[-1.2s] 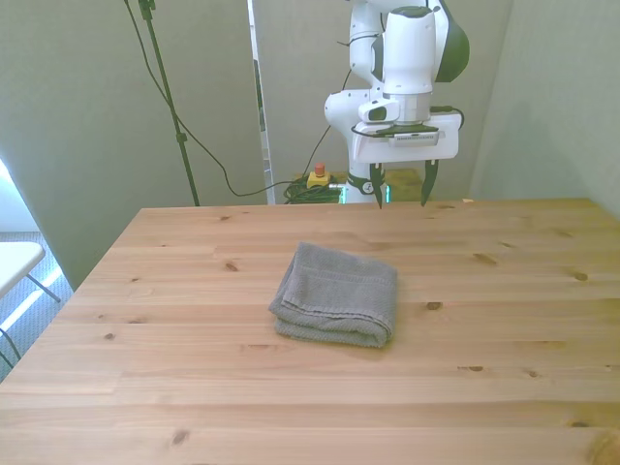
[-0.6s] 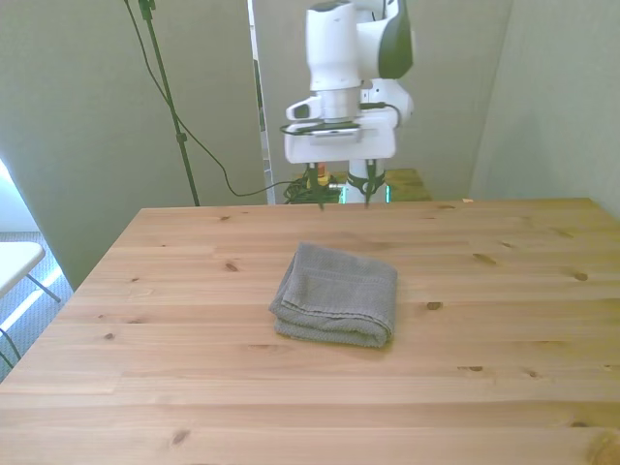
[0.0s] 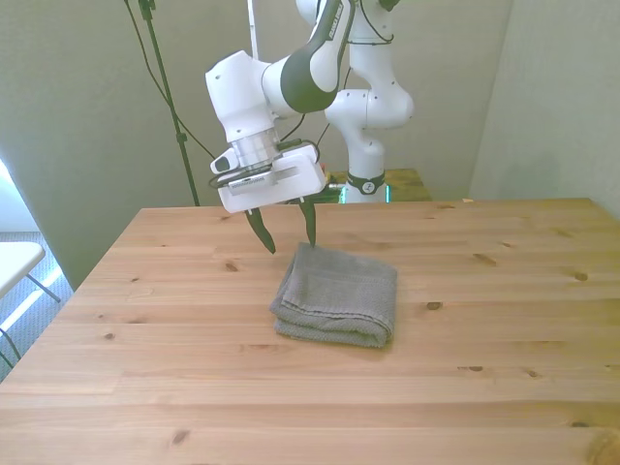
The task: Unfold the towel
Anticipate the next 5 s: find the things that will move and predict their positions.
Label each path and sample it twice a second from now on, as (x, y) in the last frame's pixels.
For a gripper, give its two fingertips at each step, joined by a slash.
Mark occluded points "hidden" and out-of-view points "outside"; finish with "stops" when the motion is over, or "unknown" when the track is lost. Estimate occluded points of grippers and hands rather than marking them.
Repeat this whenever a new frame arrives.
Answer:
gray towel: (337, 294) (337, 294) (337, 294) (337, 294) (340, 294) (348, 293) (361, 290) (378, 290) (392, 290) (402, 292) (409, 303)
gripper: (275, 248)/(311, 241) (280, 261)/(316, 252) (289, 263)/(320, 253) (299, 259)/(309, 255) (317, 243)/(318, 242) (356, 226)/(356, 226) (403, 221)/(403, 221) (442, 219)/(442, 219) (458, 222)/(458, 222) (461, 220)/(461, 220) (437, 232)/(451, 226)

